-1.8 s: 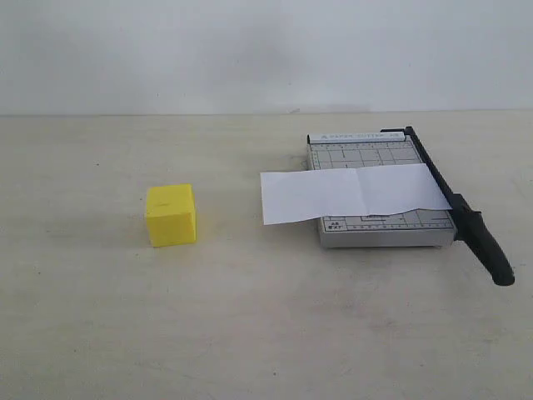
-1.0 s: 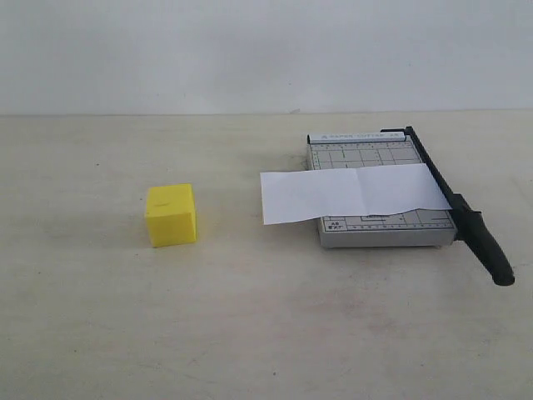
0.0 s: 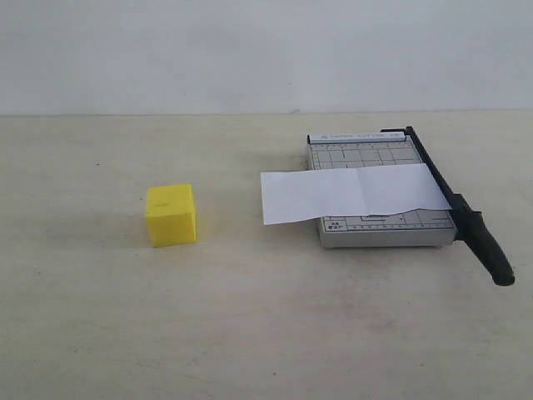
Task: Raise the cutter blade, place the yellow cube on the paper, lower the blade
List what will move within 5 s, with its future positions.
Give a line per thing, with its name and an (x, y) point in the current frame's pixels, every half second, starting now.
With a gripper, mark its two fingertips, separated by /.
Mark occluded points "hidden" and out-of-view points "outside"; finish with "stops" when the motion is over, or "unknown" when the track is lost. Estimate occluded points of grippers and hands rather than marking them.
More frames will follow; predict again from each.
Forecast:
right gripper: outside (505, 152)/(531, 148) (485, 185)/(529, 175) (457, 224)/(514, 223) (447, 246)/(506, 248) (462, 259)/(525, 262) (461, 252)/(524, 253) (458, 248)/(521, 251) (463, 255)/(514, 257) (467, 263)/(508, 265) (472, 272)/(501, 272)

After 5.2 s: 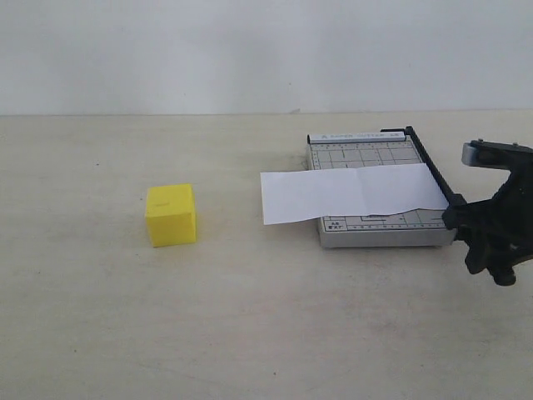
black cutter blade with handle: (466, 215) (471, 200) (477, 162) (477, 154) stops
right gripper: (472, 272)/(501, 272) (478, 248)/(506, 248) (502, 183)/(527, 192) (507, 167)/(529, 173) outside outside outside outside outside outside outside

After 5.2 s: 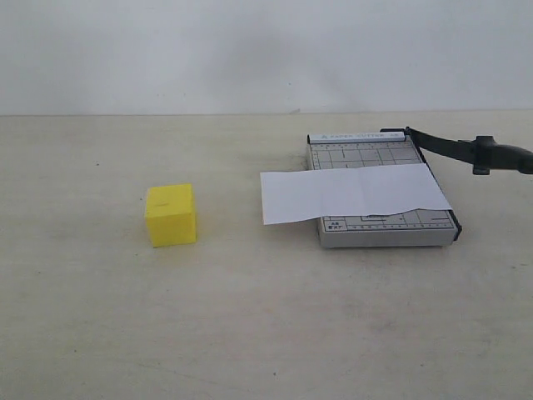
left gripper: outside outside outside outside (97, 107)/(152, 102) (122, 126)/(167, 121) (164, 156)/(190, 153) (167, 168)/(186, 169) (132, 176)/(172, 175) (116, 187)/(179, 180) (128, 193)/(189, 184)

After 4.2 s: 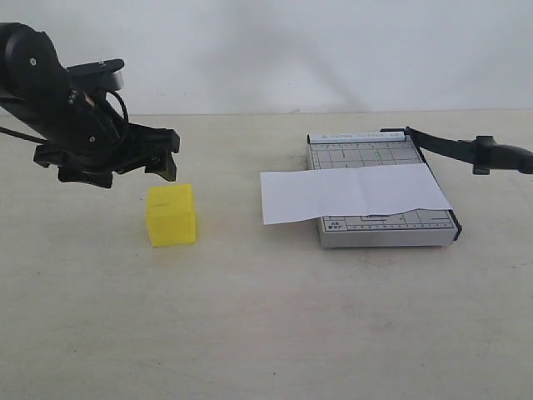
left gripper: (109, 183)/(173, 177) (121, 190)/(183, 181) (132, 196)/(193, 185) (141, 200)/(200, 188) (139, 197)/(199, 188) (136, 201)/(202, 192) (231, 107)/(260, 103) (299, 130)/(314, 125) (353, 189)/(365, 181) (396, 233)/(404, 222) (392, 221)/(402, 210)

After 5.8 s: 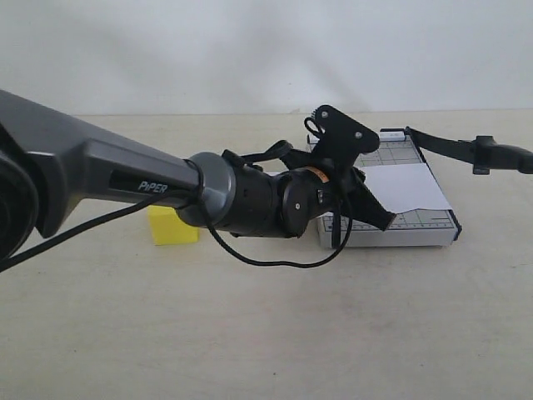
white paper strip: (354, 193) (354, 193) (354, 193) (354, 193) (354, 193) (362, 195) (370, 196) (374, 194) (376, 194) stops
left gripper: (385, 228)/(394, 217) (389, 231)/(399, 219) (391, 229)/(400, 218) (381, 213)/(390, 202) (371, 197)/(381, 186) (372, 207)/(381, 197) (372, 218)/(381, 208) (375, 219)/(384, 208) (354, 177)/(363, 166) (316, 124)/(325, 113) (196, 124)/(228, 125)

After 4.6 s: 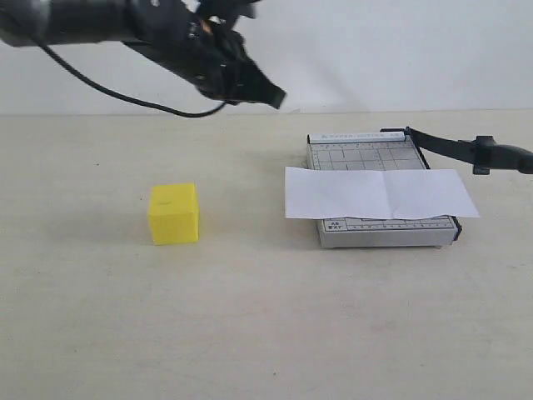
yellow cube: (173, 214) (173, 214) (173, 214) (173, 214) (173, 214) (173, 214) (170, 214) (167, 208) (199, 170) (297, 149) (349, 162)
left gripper: (277, 107)/(285, 95) (176, 128)/(214, 133) (121, 146)/(177, 158) (120, 154)/(182, 160) (130, 180)/(197, 179) (137, 204)/(207, 202) (141, 207)/(203, 207) (141, 204)/(191, 211) (170, 160)/(222, 174) (268, 135)/(320, 154) (320, 149)/(370, 168)

